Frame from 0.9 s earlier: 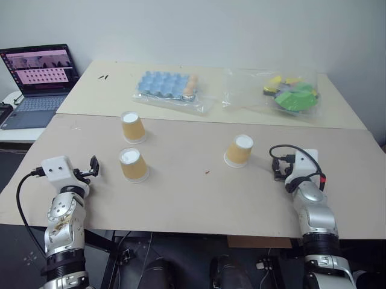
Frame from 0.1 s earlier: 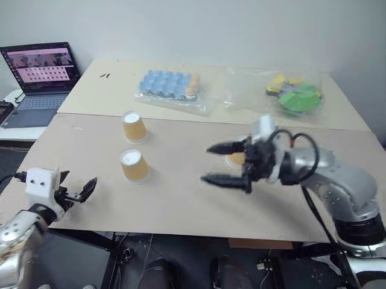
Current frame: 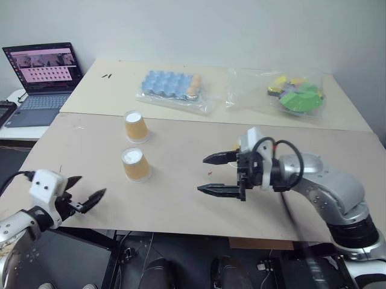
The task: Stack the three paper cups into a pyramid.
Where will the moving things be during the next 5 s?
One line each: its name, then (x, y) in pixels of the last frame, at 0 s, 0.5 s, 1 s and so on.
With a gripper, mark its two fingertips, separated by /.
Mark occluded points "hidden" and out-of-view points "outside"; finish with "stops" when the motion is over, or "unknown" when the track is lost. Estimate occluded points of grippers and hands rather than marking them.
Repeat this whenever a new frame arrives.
tan paper cup: (134, 166) (142, 165) (149, 164) (171, 163) (188, 163) (198, 164) stops
tan paper cup: (136, 127) (136, 127) (136, 127) (136, 127) (136, 127) (136, 127) (136, 127) (139, 125) (152, 128) (161, 144) (170, 155)
left gripper: (106, 188)/(82, 176) (128, 179)/(107, 166) (151, 170)/(132, 155) (186, 162)/(169, 146) (189, 161)/(176, 141) (180, 156)/(166, 135) (162, 139)/(145, 126) (150, 120)/(128, 116) (164, 124)/(144, 114) (176, 143)/(157, 126) (185, 156)/(172, 138)
right gripper: (197, 188)/(203, 161) (198, 187)/(205, 161) (199, 186)/(207, 161) (200, 182)/(211, 160) (202, 178)/(214, 157) (204, 175)/(217, 155) (205, 173)/(218, 153) (206, 171)/(218, 151) (205, 171)/(218, 151) (204, 172)/(218, 152) (207, 171)/(221, 152)

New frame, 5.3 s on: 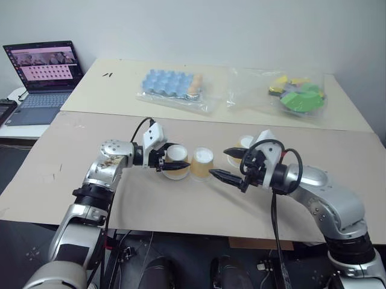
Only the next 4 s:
tan paper cup: (239, 151) (239, 151) (238, 150) (236, 149) (236, 150) (218, 115) (192, 132) (188, 142) (189, 145)
left gripper: (191, 164)/(180, 145) (181, 160)/(175, 137) (171, 152)/(164, 125) (169, 153)/(160, 127) (164, 154)/(153, 128) (161, 155)/(150, 130) (161, 157)/(149, 132) stops
right gripper: (209, 171)/(223, 152) (224, 178)/(238, 161) (243, 168)/(260, 155) (231, 150)/(250, 138) (223, 143)/(243, 134) (203, 108)/(223, 93) (175, 131)/(184, 112) (172, 130)/(180, 108) (175, 123)/(184, 99)

